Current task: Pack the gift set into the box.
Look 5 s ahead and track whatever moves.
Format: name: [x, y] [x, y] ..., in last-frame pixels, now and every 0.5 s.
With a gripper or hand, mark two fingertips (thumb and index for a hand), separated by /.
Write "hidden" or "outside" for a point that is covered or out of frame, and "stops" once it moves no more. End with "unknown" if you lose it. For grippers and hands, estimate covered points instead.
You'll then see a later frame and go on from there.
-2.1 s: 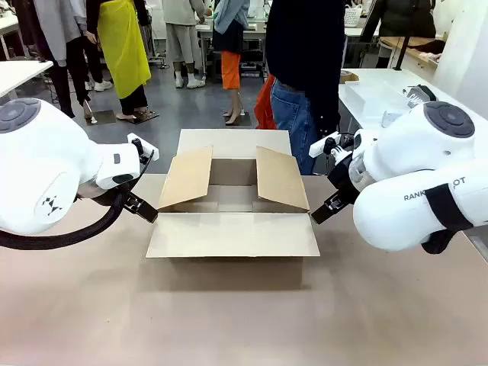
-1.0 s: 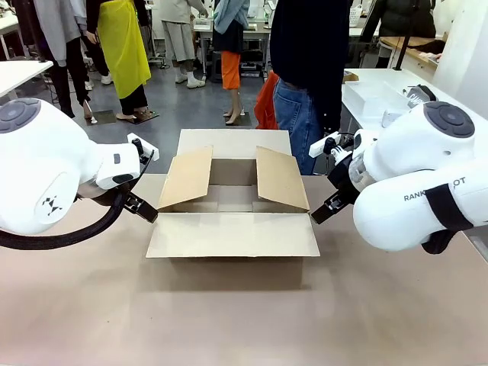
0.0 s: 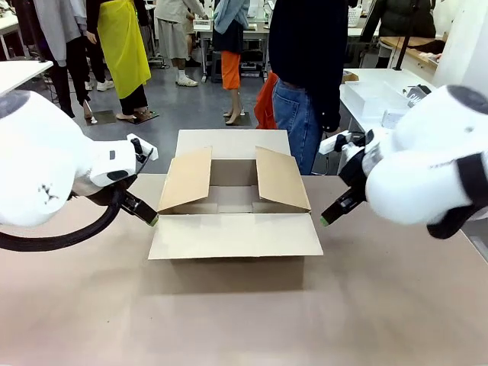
hand on the left: [338, 145]/[335, 154] [370, 127]/[371, 134] [402, 110]/[407, 114] [417, 96]/[424, 98] [406, 87]/[411, 89] [396, 83]/[401, 84] [392, 97]/[398, 101] outside outside outside outside
robot's left gripper: [153, 222]/[127, 206] [66, 178]/[50, 185] outside outside [98, 135]/[79, 160] [182, 148]/[146, 156] [180, 139]/[144, 150] [221, 144]/[183, 144] [235, 168]/[199, 163] [230, 184]/[195, 177] [217, 188]/[183, 178]
robot's right gripper: [352, 205]/[327, 220] [416, 190]/[395, 176] outside [472, 198]/[473, 162] [365, 177]/[347, 154] [340, 166]/[313, 158] [340, 168]/[313, 160] [338, 165]/[311, 157] stops

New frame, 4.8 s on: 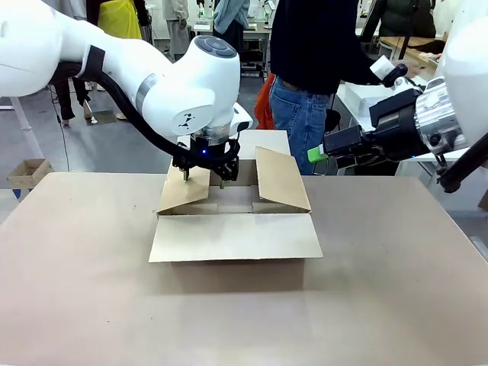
hand on the left: outside [380, 92]/[387, 96] [385, 91]/[392, 96] [414, 81]/[422, 86] outside outside outside outside outside outside outside
robot's left gripper: [223, 186]/[189, 177] [212, 188]/[179, 177] [204, 176]/[169, 166] [181, 161]/[144, 153] [151, 166]/[113, 163] [143, 182]/[106, 186] stops
robot's right gripper: [337, 165]/[310, 157] [337, 165]/[310, 157] [337, 165]/[310, 156] [337, 165]/[310, 157] [337, 166]/[310, 157] [337, 165]/[310, 157] [333, 167]/[305, 160] [263, 167]/[229, 175] [263, 167]/[229, 175] [260, 167]/[227, 178] [264, 168]/[230, 179]

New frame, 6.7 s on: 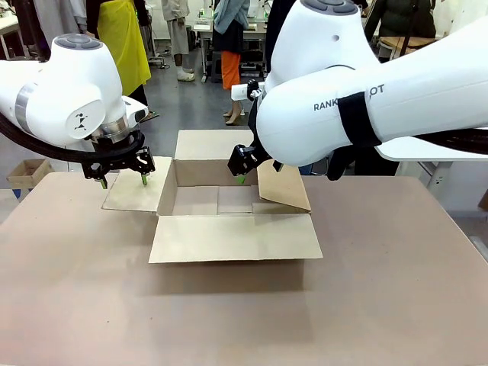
white plastic gift basket: hidden hidden hidden hidden hidden hidden hidden [336, 108] [327, 105] [301, 102] [263, 111]
grey zippered pouch: hidden hidden hidden hidden hidden hidden hidden [339, 101] [330, 98] [307, 95] [271, 104]
small white box: hidden hidden hidden hidden hidden hidden hidden [307, 108] [296, 104] [267, 97] [224, 102]
hand on the left: outside outside outside outside outside outside outside [299, 95]/[305, 108] [287, 91]/[292, 104] [259, 84]/[259, 96] [217, 90]/[210, 99]
hand on the right: outside outside outside outside outside outside outside outside outside [337, 86]/[343, 95] [313, 98]/[316, 109]
robot's right gripper: [271, 170]/[236, 180] [276, 170]/[241, 180] [270, 171]/[234, 181] [281, 163]/[245, 171] [273, 174]/[242, 183] [291, 168]/[261, 179] [316, 148]/[284, 159] [357, 156]/[322, 162] [364, 178]/[330, 174] [366, 170]/[331, 169] [366, 171]/[331, 169]

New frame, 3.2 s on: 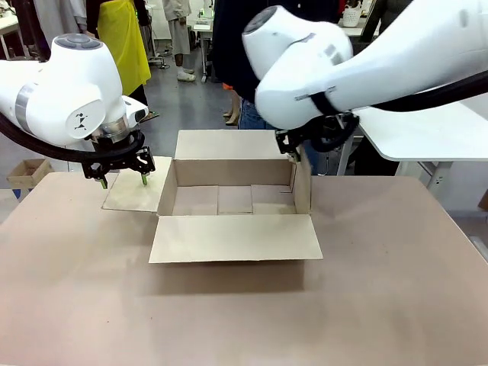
white plastic gift basket: hidden [336, 108] [321, 103] [284, 101] [250, 122] [241, 136] [239, 147] [237, 158] [235, 168] [233, 179] [230, 190]
grey zippered pouch: hidden [339, 101] [325, 96] [291, 94] [259, 114] [251, 128] [249, 139] [247, 151] [244, 162] [242, 173] [240, 185]
small white box: hidden [307, 108] [289, 101] [249, 94] [209, 112] [200, 127] [197, 139] [195, 152] [193, 164] [191, 176] [188, 188]
hand on the left: outside [299, 95]/[305, 108] [280, 88]/[284, 101] [241, 82]/[238, 93] [201, 100]/[194, 107] outside outside outside outside outside outside
hand on the right: outside outside [345, 85]/[354, 93] [328, 87]/[331, 98] [303, 108]/[307, 119] [297, 120]/[301, 130] [296, 128]/[300, 138] [295, 136]/[299, 146] [294, 144]/[298, 154] [293, 151]/[297, 162] [292, 159]/[296, 171]
robot's left gripper: [144, 182]/[106, 185] [144, 182]/[106, 185] [144, 182]/[106, 185] [144, 182]/[106, 185] [144, 182]/[106, 185] [144, 182]/[106, 185] [144, 182]/[106, 185] [145, 179]/[109, 184] [145, 173]/[109, 180] [145, 173]/[109, 180] [147, 169]/[112, 178]
robot's right gripper: [332, 148]/[299, 157] [366, 166]/[330, 166] [365, 173]/[331, 171] [366, 171]/[331, 169] [366, 171]/[331, 169] [366, 171]/[331, 169] [366, 171]/[331, 169] [358, 166]/[324, 163] [393, 139]/[375, 112] [421, 167]/[415, 133] [417, 150]/[410, 115]

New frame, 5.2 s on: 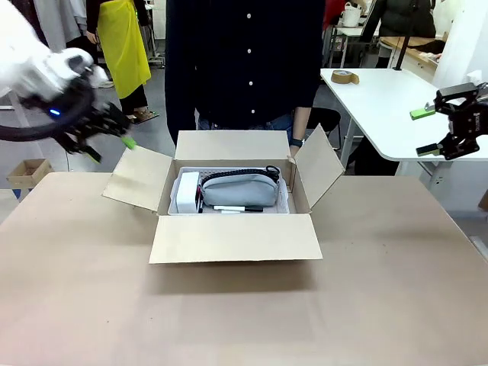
cardboard box: [235, 198] [235, 198] [235, 198] [235, 198] [235, 198] [235, 206] [235, 203] [239, 222] [234, 223] stops
hand on the left: outside [143, 146]/[158, 157] [133, 138]/[152, 164] [179, 142]/[186, 168] [168, 156]/[185, 169] [143, 204]/[152, 233] [186, 202]/[182, 223] [182, 181]/[165, 193] [203, 169]/[185, 174] [202, 169]/[185, 176] [202, 169]/[184, 179]
hand on the right: [291, 162]/[296, 174] [330, 146]/[336, 158] [297, 147]/[296, 167] [282, 157]/[286, 164] [281, 164]/[284, 169] [275, 162]/[302, 175] [255, 164]/[263, 165] [275, 196]/[294, 203] [273, 208]/[293, 226] [269, 190]/[288, 207] [265, 172]/[282, 187]
robot's left gripper: [138, 152]/[105, 164] [38, 124]/[35, 155] [46, 120]/[42, 151] [42, 122]/[38, 152] [42, 122]/[39, 153] [42, 122]/[39, 153] [42, 122]/[39, 153] [42, 122]/[39, 153] [42, 122]/[39, 153] [94, 106]/[99, 130] [125, 120]/[139, 113]
robot's right gripper: [418, 151]/[411, 117] [418, 152]/[411, 118] [418, 152]/[411, 118] [418, 152]/[411, 118] [418, 152]/[411, 118] [418, 152]/[411, 118] [418, 152]/[411, 118] [418, 152]/[411, 118] [418, 152]/[411, 118] [363, 151]/[356, 125] [310, 163]/[312, 167]

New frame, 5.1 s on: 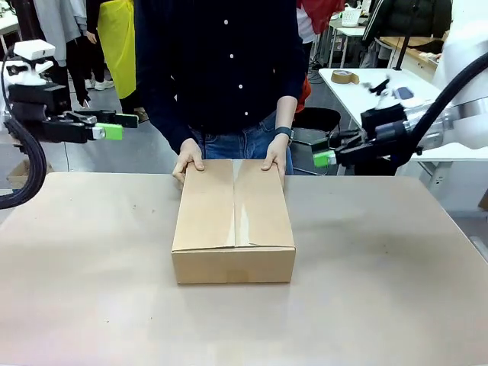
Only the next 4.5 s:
hand on the left: [202, 169]/[184, 179] [202, 169]/[184, 179] [202, 169]/[184, 179] [203, 169]/[185, 179] [203, 169]/[185, 179] [202, 169]/[185, 179] [204, 167]/[188, 177] [216, 158]/[205, 165] outside [275, 161]/[269, 172]
hand on the right: [265, 169]/[281, 183] [265, 169]/[282, 183] [265, 169]/[282, 183] [265, 169]/[281, 183] [265, 169]/[281, 183] [265, 169]/[281, 183] [264, 167]/[278, 180] [257, 158]/[264, 164] outside [314, 115]/[321, 121]
robot's left gripper: [123, 131]/[138, 119] [125, 138]/[138, 124] [171, 176]/[178, 150] [210, 211]/[218, 181] [208, 211]/[214, 184] [202, 215]/[206, 190] stops
robot's right gripper: [311, 153]/[314, 162] [313, 142]/[314, 155] [271, 163]/[277, 187] [253, 187]/[258, 206] [248, 184]/[254, 207] [252, 183]/[256, 205] stops

